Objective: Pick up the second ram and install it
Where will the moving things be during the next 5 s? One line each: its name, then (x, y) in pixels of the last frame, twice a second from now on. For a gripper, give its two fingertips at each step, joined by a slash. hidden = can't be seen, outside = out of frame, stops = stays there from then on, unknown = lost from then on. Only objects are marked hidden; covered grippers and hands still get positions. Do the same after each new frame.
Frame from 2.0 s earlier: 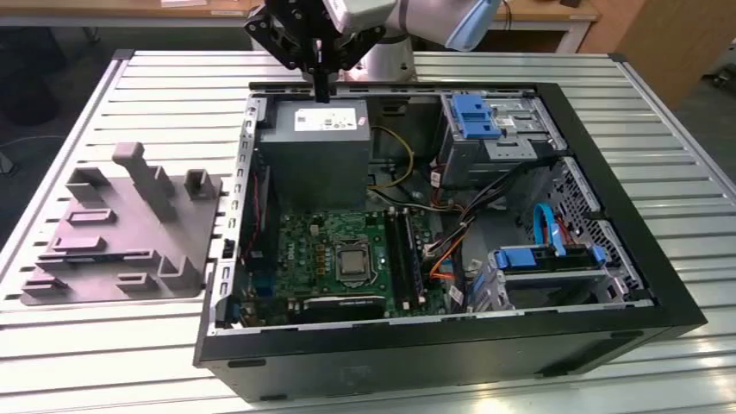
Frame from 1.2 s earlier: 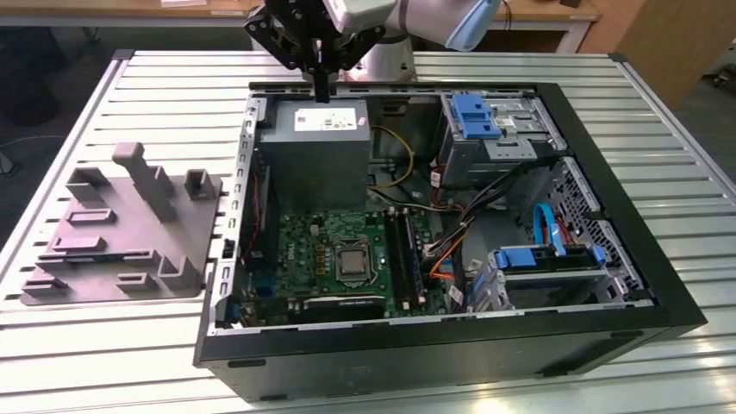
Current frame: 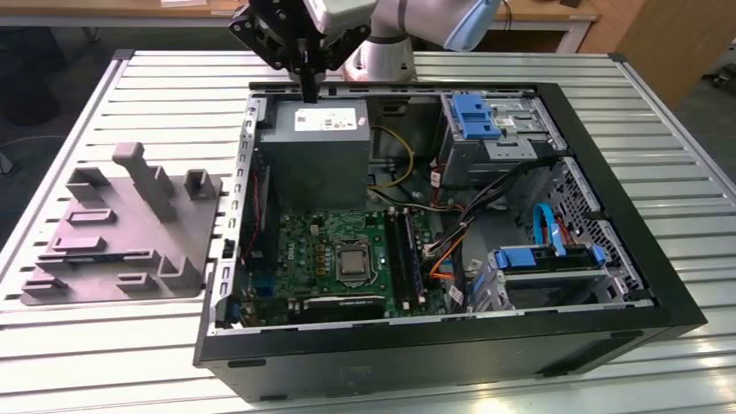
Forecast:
gripper: (311, 106)/(311, 106) (305, 107)/(305, 107) (299, 107)/(299, 107) (294, 107)/(293, 107) (288, 107)/(288, 107) (282, 108)/(282, 108) (274, 108)/(273, 108) (266, 108)/(266, 108) (261, 109)/(261, 109) (256, 109)/(256, 109) (253, 109)/(252, 109)

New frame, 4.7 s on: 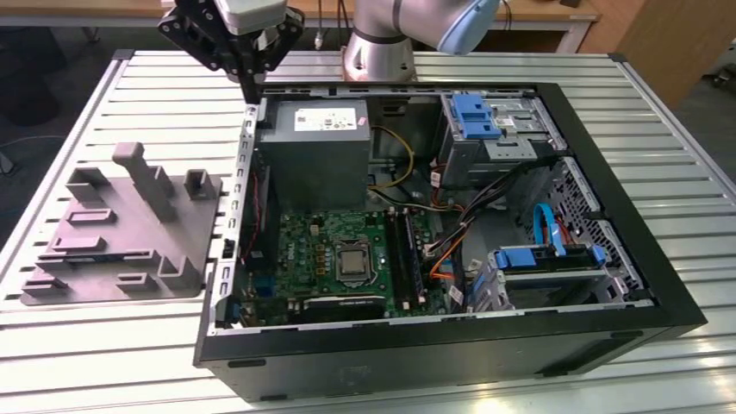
gripper: (255, 109)/(255, 109) (250, 109)/(250, 109) (244, 110)/(244, 110) (237, 110)/(237, 110) (228, 111)/(228, 111) (218, 112)/(217, 112) (205, 113)/(205, 113) (193, 114)/(193, 114) (180, 115)/(180, 115) (168, 116)/(168, 116) (156, 116)/(156, 116)

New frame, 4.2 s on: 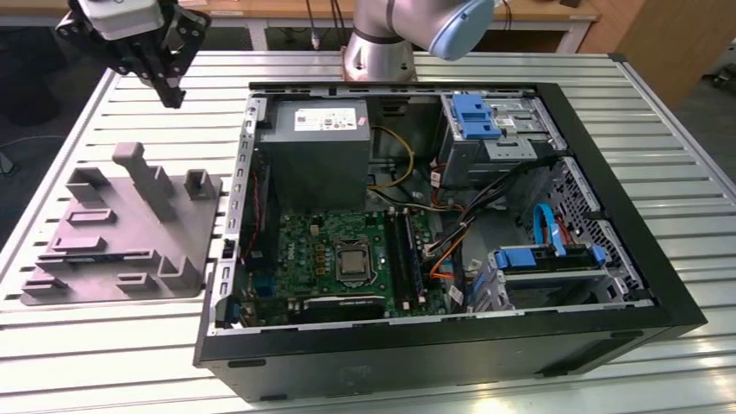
gripper: (175, 115)/(175, 115) (163, 116)/(163, 116) (152, 117)/(152, 117) (141, 118)/(141, 118) (130, 119)/(130, 119) (120, 120)/(120, 120) (110, 121)/(110, 121) (97, 123)/(96, 123) (84, 124)/(84, 124) (71, 126)/(71, 126) (60, 128)/(59, 128)

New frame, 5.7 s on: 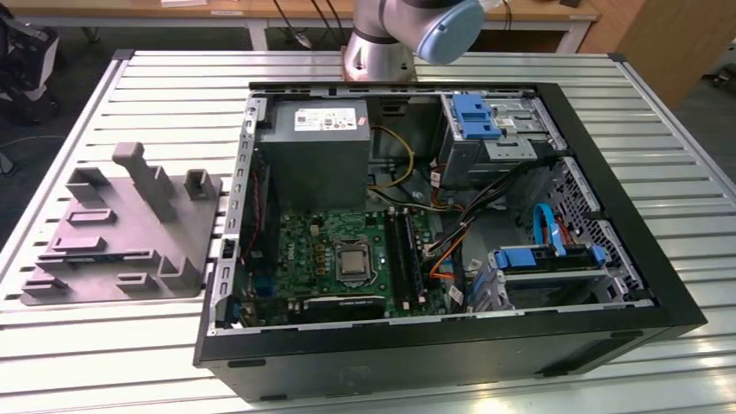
gripper: (47, 131)/(47, 131) (42, 132)/(42, 132) (42, 132)/(42, 132) (39, 137)/(39, 137) (35, 145)/(35, 145) (36, 153)/(35, 153) (37, 160)/(36, 160) (38, 166)/(38, 166) (39, 171)/(39, 171) stops

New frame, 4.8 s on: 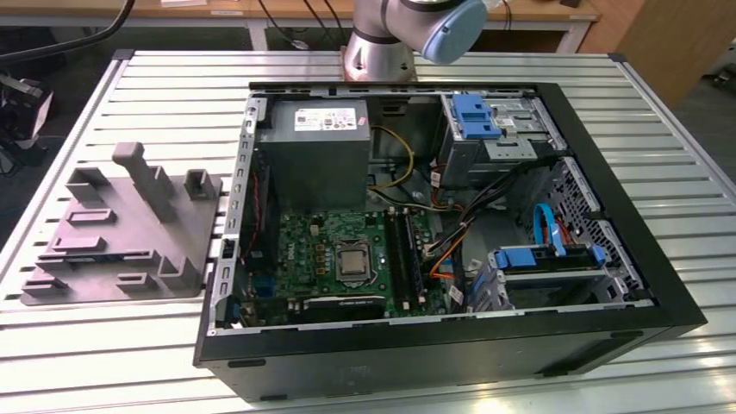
gripper: (40, 176)/(40, 176) (40, 179)/(40, 179) (40, 188)/(40, 188) (40, 199)/(40, 199) (40, 202)/(40, 202) (40, 202)/(40, 202) (41, 203)/(41, 203) (43, 206)/(43, 206) (44, 208)/(44, 208) stops

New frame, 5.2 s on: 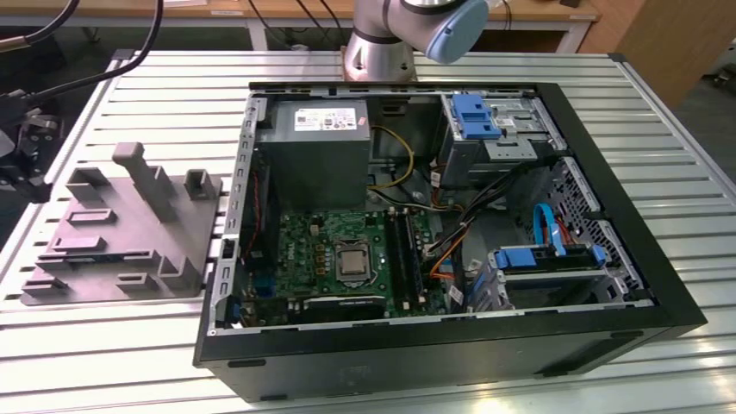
gripper: (48, 212)/(48, 212) (50, 214)/(50, 214) (51, 216)/(51, 216) (53, 217)/(52, 218) (54, 219)/(54, 219) (55, 221)/(55, 221) (57, 223)/(56, 223) (58, 225)/(58, 225) (59, 226)/(59, 226) stops

